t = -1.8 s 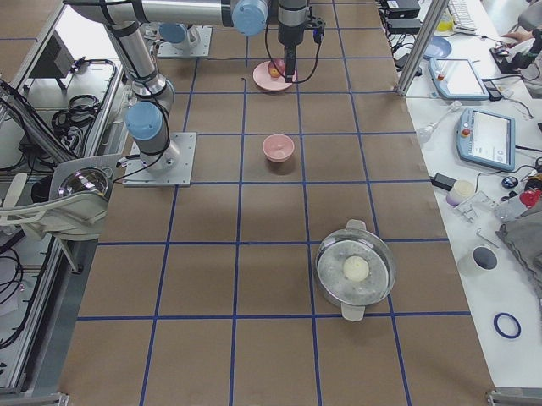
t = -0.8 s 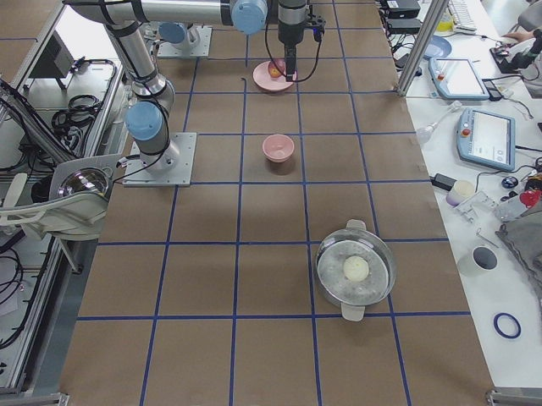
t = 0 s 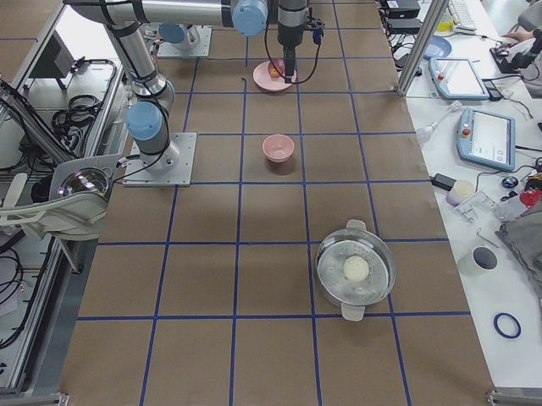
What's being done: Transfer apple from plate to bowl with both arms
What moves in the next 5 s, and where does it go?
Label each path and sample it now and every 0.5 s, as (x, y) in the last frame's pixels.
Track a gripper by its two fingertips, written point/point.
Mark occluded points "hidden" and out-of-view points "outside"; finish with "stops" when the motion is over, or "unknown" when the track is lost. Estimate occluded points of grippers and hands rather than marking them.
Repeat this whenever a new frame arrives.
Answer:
robot's left gripper: outside outside outside outside outside outside outside/(293, 5) (287, 24)/(287, 36) (281, 45)/(281, 56) (279, 58)/(278, 69) (279, 61)/(277, 71)
robot's right gripper: (287, 66)/(288, 83) (287, 67)/(288, 83) (288, 67)/(288, 83) (289, 71)/(290, 87) (291, 74)/(291, 91) (292, 75)/(291, 92) (292, 77)/(291, 94) (295, 91)/(293, 108) (303, 110)/(301, 129) (291, 131)/(290, 150) (281, 144)/(280, 163)

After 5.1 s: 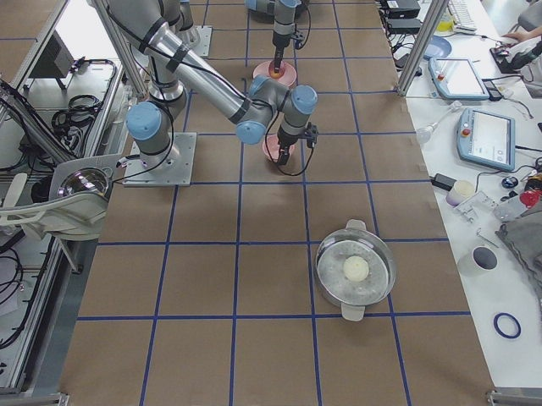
red-yellow apple: (276, 69) (284, 56) (292, 42) (298, 29) (298, 27) (298, 25) hidden hidden hidden hidden (278, 97)
pink bowl: (278, 148) (278, 148) (280, 145) (283, 135) (282, 118) (280, 101) (279, 100) (278, 103) stops
robot's left gripper: (279, 62)/(277, 70) (285, 53)/(284, 62) (294, 33)/(295, 41) (300, 20)/(301, 28) (300, 16)/(302, 24) (299, 18)/(300, 26) (299, 20)/(301, 28) (299, 24)/(301, 32) (294, 39)/(299, 47) (285, 73)/(293, 80) (278, 89)/(286, 97)
robot's right gripper: (280, 145)/(279, 164) (278, 151)/(277, 165) (278, 159)/(278, 162) (284, 146)/(284, 147) (286, 120)/(286, 121) (280, 108)/(279, 109) (275, 112)/(275, 113) (281, 104)/(280, 115) (301, 95)/(299, 112) (306, 96)/(303, 113) (306, 97)/(303, 114)

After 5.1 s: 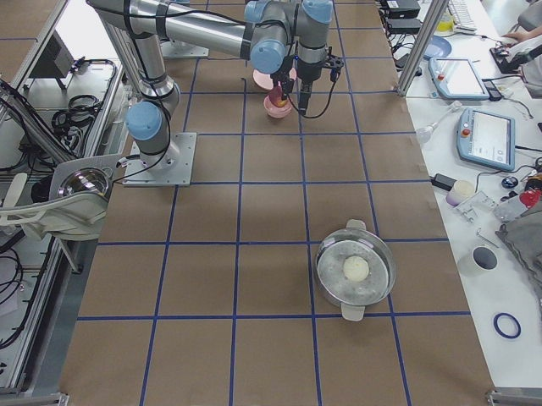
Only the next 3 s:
robot's left gripper: (277, 90)/(285, 98) (272, 91)/(280, 99) (276, 77)/(283, 88) (282, 39)/(286, 49) outside/(279, 5) outside outside
robot's right gripper: (306, 97)/(302, 114) (306, 97)/(303, 113) (307, 96)/(304, 112) (307, 91)/(304, 108) (301, 67)/(299, 84) (295, 58)/(293, 76) (294, 57)/(292, 76)

